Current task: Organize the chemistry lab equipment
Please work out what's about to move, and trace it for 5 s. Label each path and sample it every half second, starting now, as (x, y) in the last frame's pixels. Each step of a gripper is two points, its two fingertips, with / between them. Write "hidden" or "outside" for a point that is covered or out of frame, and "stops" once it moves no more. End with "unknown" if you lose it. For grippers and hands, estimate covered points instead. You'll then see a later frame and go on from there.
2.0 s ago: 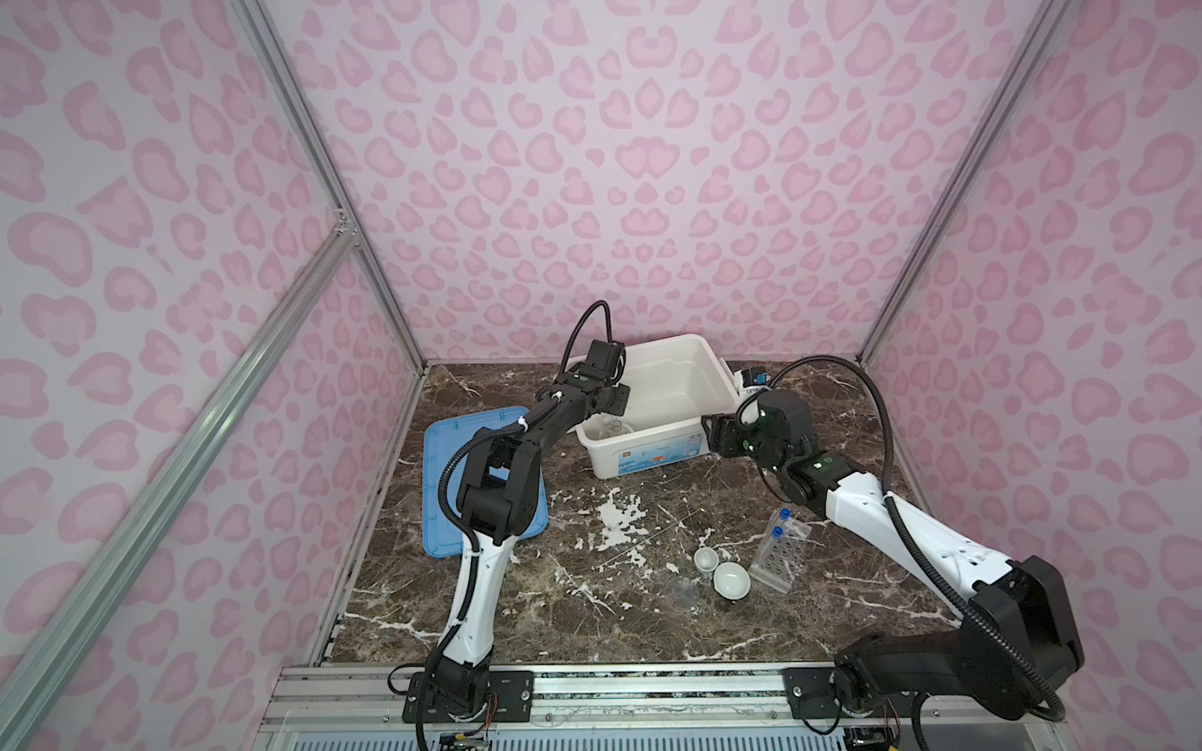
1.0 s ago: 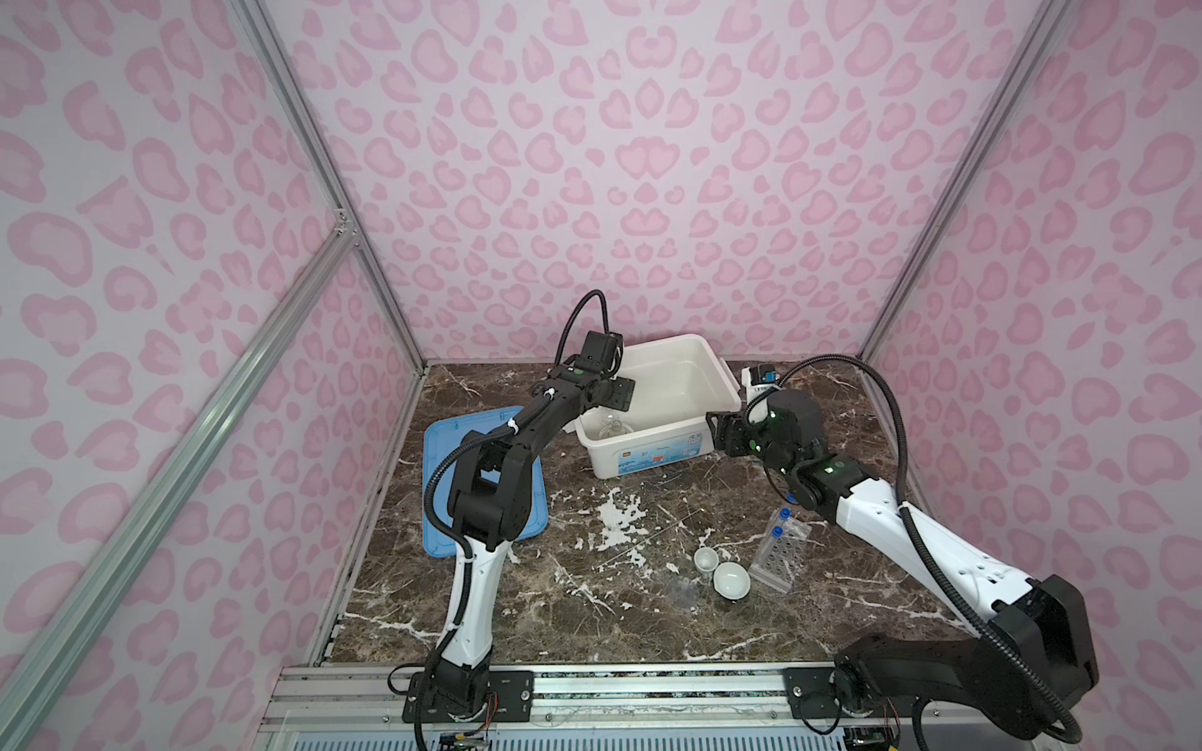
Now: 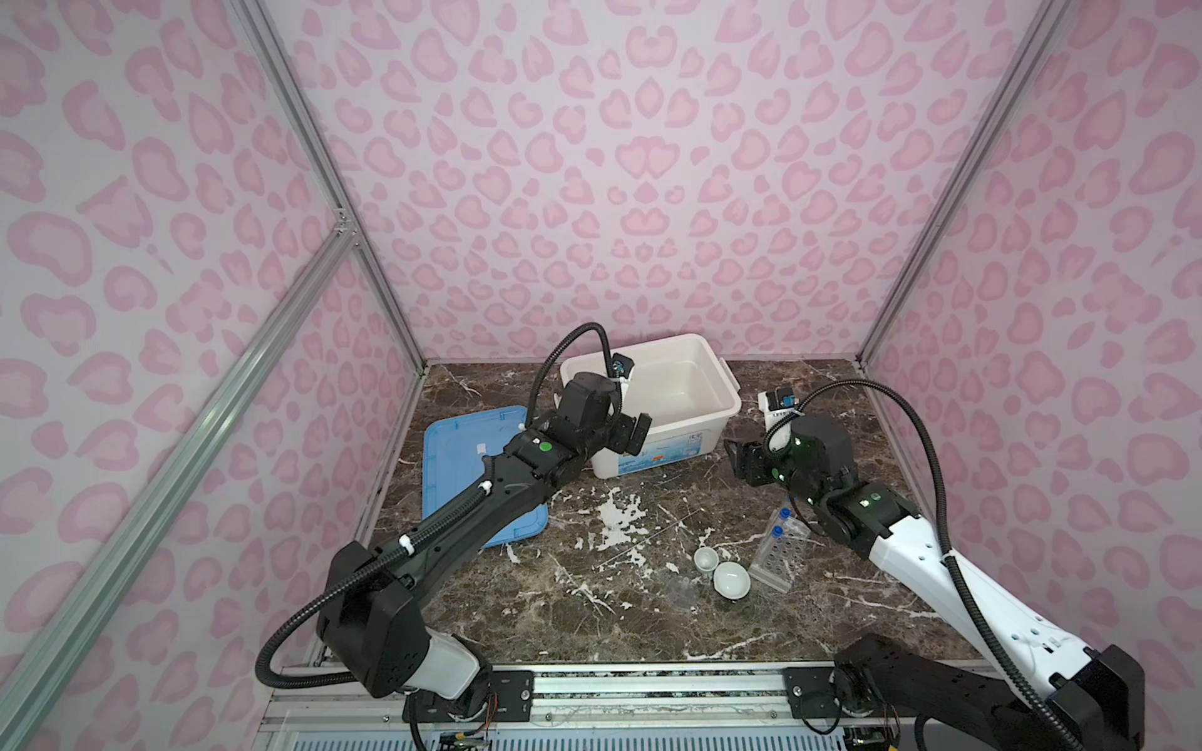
thin test tube brush: (639, 533) (639, 533) hidden hidden hidden (650, 523) (655, 515) (664, 481) (667, 407) (670, 360) (671, 357)
robot's left gripper: (600, 396)/(646, 417) (624, 468)/(659, 498) (622, 520)/(643, 541) (628, 537)/(640, 549) (639, 537)/(644, 541) (645, 535)/(646, 536) (649, 530)/(650, 531) (657, 498)/(658, 499) (660, 431)/(660, 431) (654, 385)/(655, 386) (663, 381)/(664, 381)
robot's right gripper: (726, 442)/(759, 436) (729, 442)/(763, 437) (729, 443)/(763, 438) (730, 443)/(764, 437) (734, 443)/(768, 438) (737, 443)/(773, 439) (739, 443)/(775, 439) (750, 426)/(786, 425) (747, 410)/(780, 410) (734, 401)/(760, 401) (723, 403)/(744, 403)

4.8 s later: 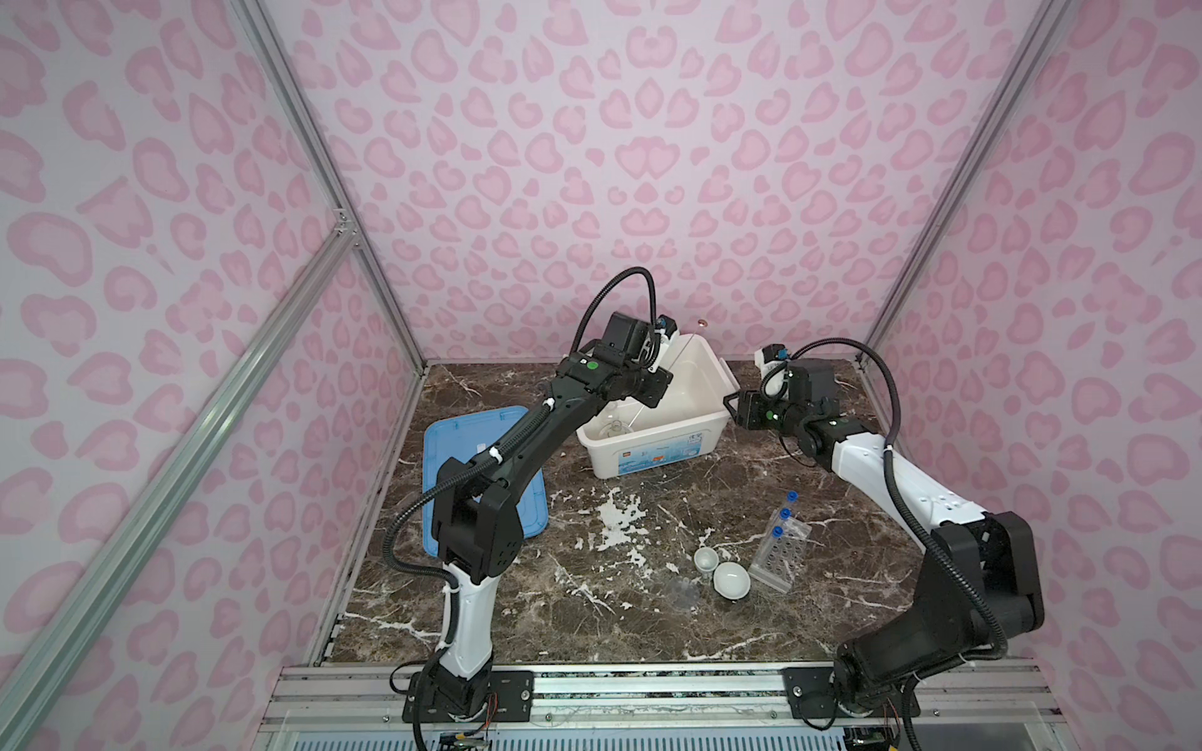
thin test tube brush: (672, 353) (669, 365) (666, 382) (666, 396) (657, 411) (655, 417) stops
robot's left gripper: (662, 380)/(663, 380) (660, 389)/(661, 390) (659, 407)/(660, 407) (658, 423)/(659, 423) (653, 426)/(664, 431) (648, 427)/(670, 436) (644, 420)/(670, 430) (627, 402)/(669, 420) (574, 449)/(622, 464) (523, 470)/(575, 471) (513, 477)/(565, 475)
robot's right gripper: (725, 400)/(747, 400) (720, 408)/(735, 408) (717, 416)/(731, 416) (714, 422)/(730, 422) (717, 409)/(738, 409) (714, 407)/(730, 408) (708, 414)/(726, 415) (726, 417)/(749, 416) (705, 461)/(725, 450) (683, 558)/(697, 539) (684, 586)/(693, 571)

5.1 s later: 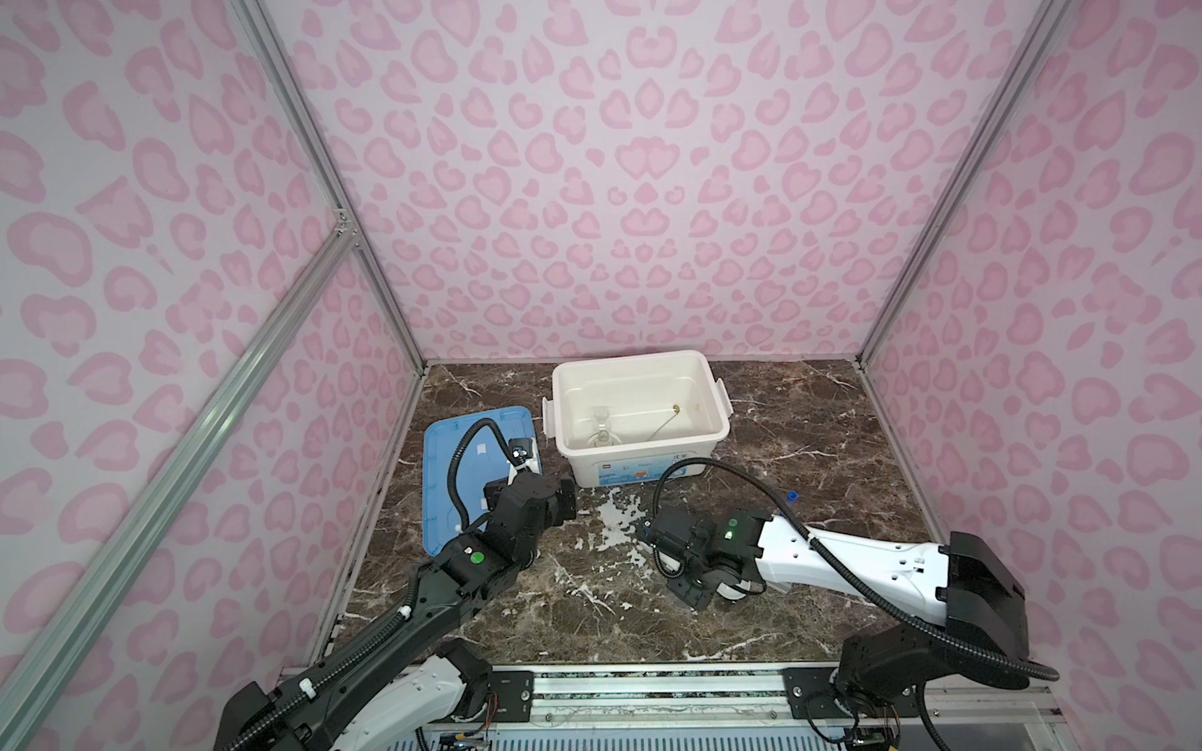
robot's right gripper: (683, 588)/(692, 574) (681, 589)/(686, 580) (681, 589)/(684, 584) (662, 539)/(665, 535) (661, 441)/(664, 439) (683, 391)/(686, 388) (678, 410)/(681, 408) (683, 430)/(685, 428) (683, 436)/(686, 434) (679, 440)/(685, 436) (671, 441)/(691, 427)

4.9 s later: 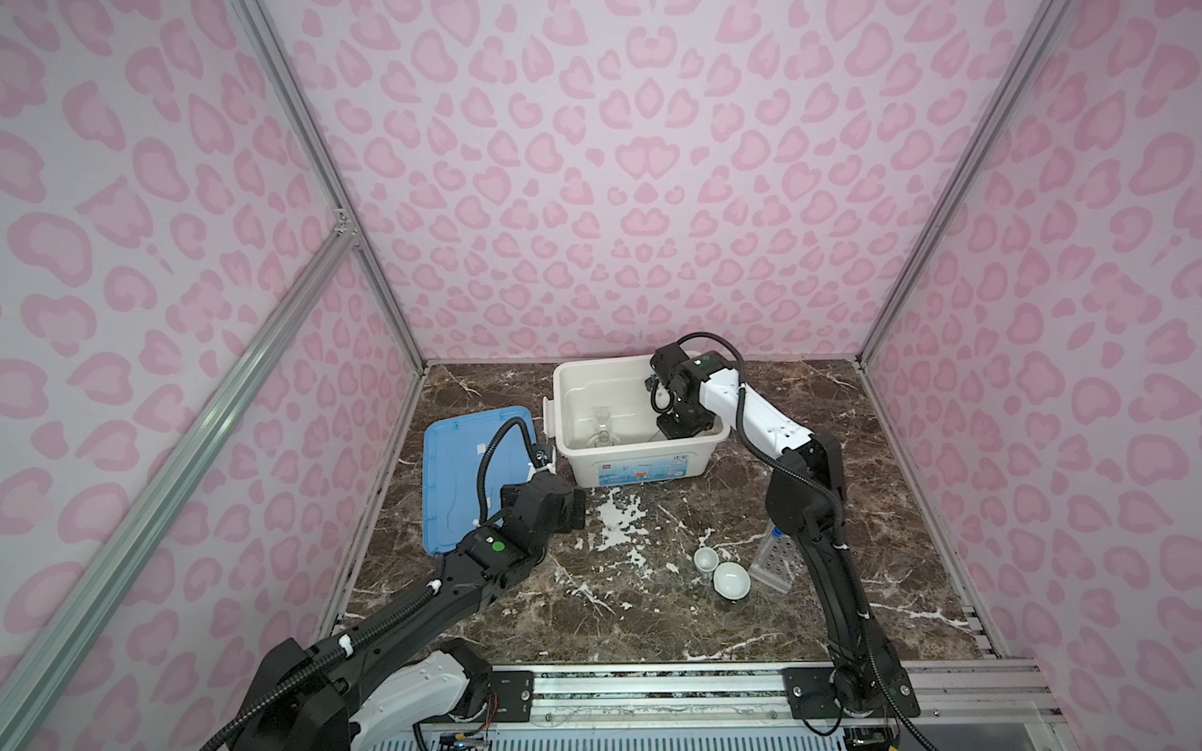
robot's right gripper: (672, 443)/(689, 431) (666, 434)/(696, 414) (666, 418)/(703, 396) (676, 458)/(711, 432) (698, 536)/(730, 509) (691, 573)/(718, 550) (692, 574)/(719, 550) (691, 574)/(718, 552) (695, 573)/(717, 557) (697, 571)/(714, 558) (689, 559)/(705, 547)

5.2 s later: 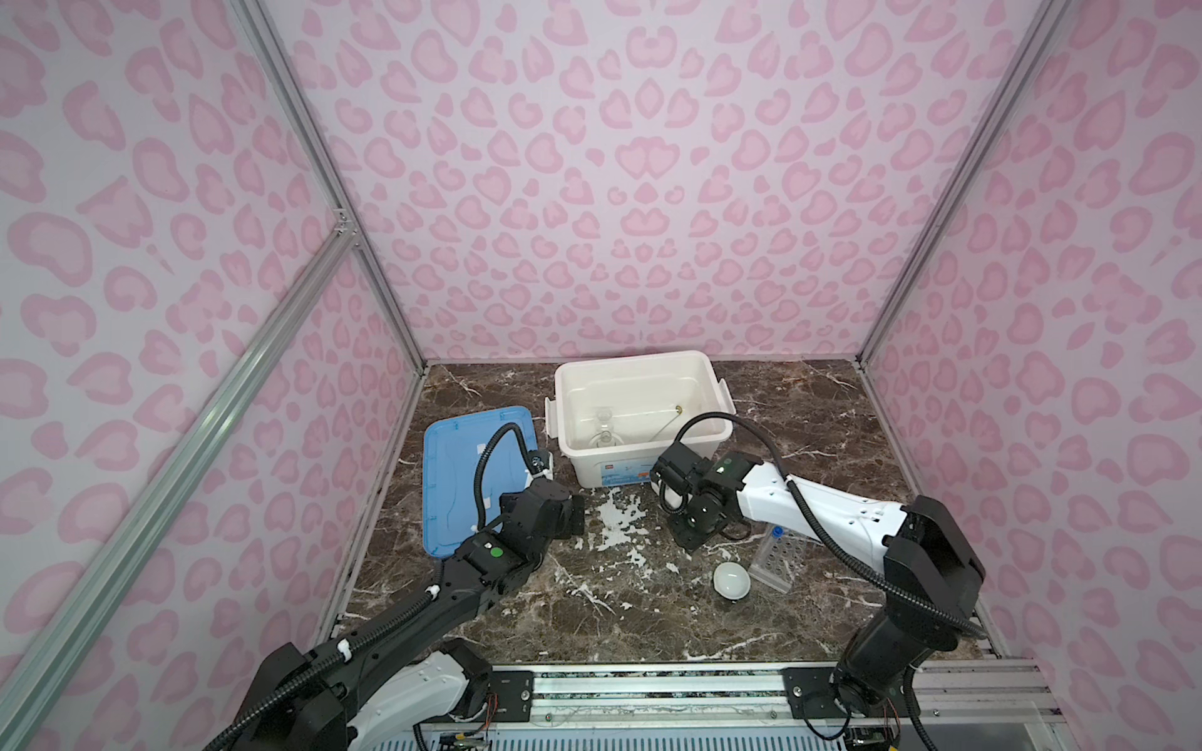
robot's left gripper: (526, 494)/(576, 496) (526, 497)/(575, 499) (528, 498)/(577, 500) (530, 498)/(579, 501) (531, 499)/(580, 502) (536, 500)/(584, 505) (537, 503)/(585, 508) (538, 506)/(586, 511) (541, 507)/(589, 513) (543, 506)/(591, 513) (570, 503)/(617, 519)
robot's right gripper: (680, 541)/(696, 529) (669, 503)/(685, 490) (665, 474)/(680, 461) (664, 439)/(681, 428) (667, 412)/(683, 403) (657, 405)/(673, 398) (657, 414)/(672, 408) (658, 422)/(673, 416) (657, 428)/(672, 422) (655, 431)/(674, 424) (651, 416)/(678, 407)

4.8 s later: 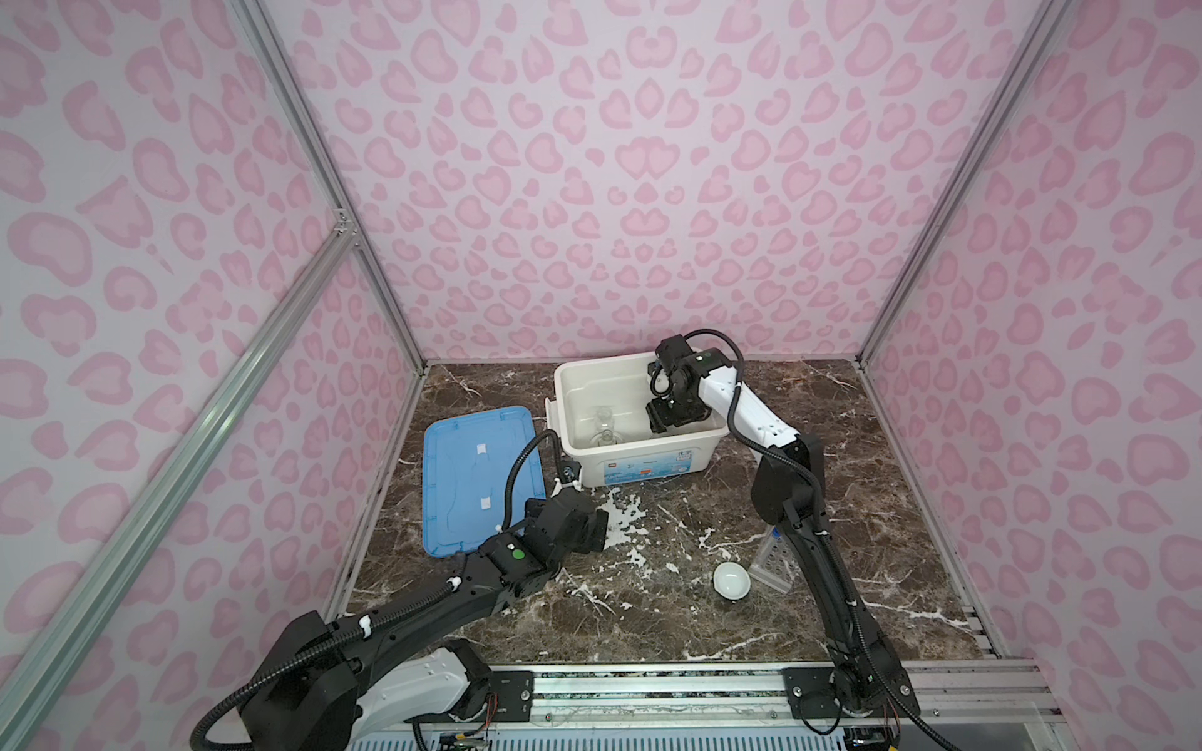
robot's left gripper: (552, 504)/(600, 513) (610, 507)/(652, 537) (688, 539)/(721, 584) (710, 559)/(741, 604) (717, 557)/(749, 601) (715, 554)/(746, 592) (712, 557)/(739, 589) (700, 551)/(728, 580) (681, 544)/(709, 571) (678, 537)/(710, 567) (686, 537)/(719, 569)
robot's right gripper: (653, 429)/(677, 421) (649, 404)/(680, 395) (663, 395)/(698, 385) (683, 395)/(718, 386) stops

